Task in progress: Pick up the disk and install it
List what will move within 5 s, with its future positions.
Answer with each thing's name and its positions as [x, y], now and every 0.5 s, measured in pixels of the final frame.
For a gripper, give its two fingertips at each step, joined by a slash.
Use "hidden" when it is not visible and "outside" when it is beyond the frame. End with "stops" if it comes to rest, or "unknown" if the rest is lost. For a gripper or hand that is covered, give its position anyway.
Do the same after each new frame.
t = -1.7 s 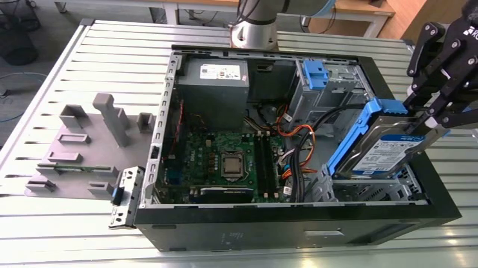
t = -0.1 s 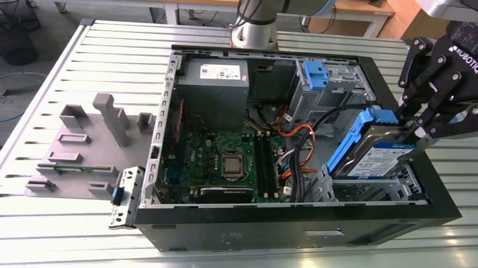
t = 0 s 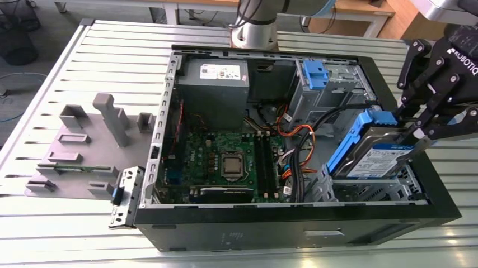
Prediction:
hard disk in blue caddy: [375, 153] [373, 155] [372, 157] [370, 159] [368, 161] [366, 163] [363, 165] [361, 167] [360, 169] [359, 171] [358, 173]
gripper: [394, 124]/[401, 140] [391, 127]/[399, 143] [388, 130]/[396, 145] [386, 133]/[393, 148] [383, 135]/[390, 150] [381, 138]/[388, 153] [378, 141]/[384, 156] [375, 144]/[382, 159] [373, 147]/[379, 161] [370, 149]/[376, 164] [369, 151]/[375, 166]

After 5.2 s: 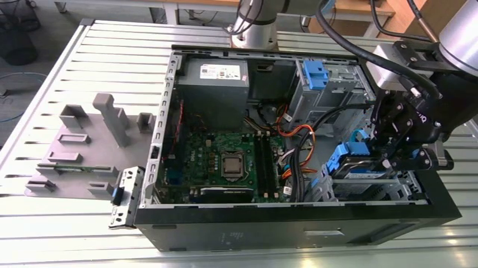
hard disk in blue caddy: [358, 174] [354, 180] [350, 186] stops

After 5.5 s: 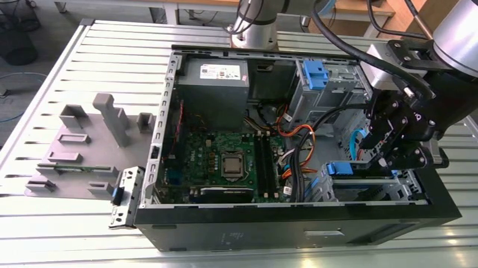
gripper: [365, 148]/[372, 166] [366, 146]/[374, 165] [367, 146]/[374, 165] [367, 146]/[374, 164] [367, 145]/[375, 164] [367, 145]/[375, 164] [369, 143]/[376, 162] [370, 142]/[378, 161] [368, 139]/[376, 157] [366, 134]/[373, 152] [367, 134]/[374, 151]

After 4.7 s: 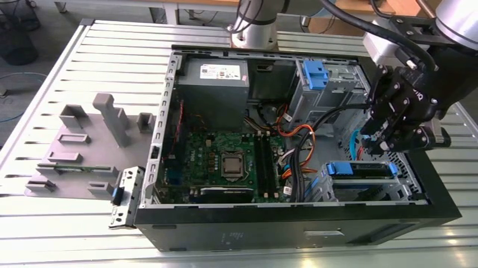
gripper: [366, 133]/[373, 151] [367, 134]/[375, 152] [368, 134]/[375, 152] [368, 135]/[375, 152] [367, 136]/[374, 153] [367, 136]/[374, 154] [366, 137]/[373, 155] [366, 138]/[373, 155] [366, 139]/[373, 154] [368, 144]/[370, 149] [369, 145]/[370, 148]

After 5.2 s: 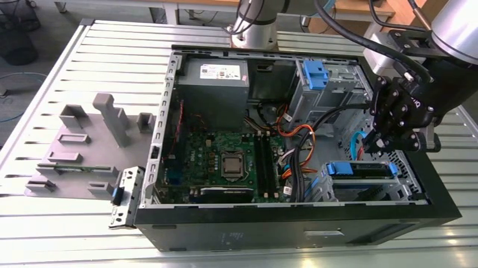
gripper: [369, 145]/[370, 148] [368, 146]/[370, 149] [368, 148]/[369, 151] [368, 150]/[369, 153] [368, 152]/[369, 155] [367, 153]/[368, 156] [366, 154]/[367, 157] [366, 154]/[367, 157] [366, 154]/[367, 158] [367, 157]/[368, 160] [367, 158]/[368, 162]

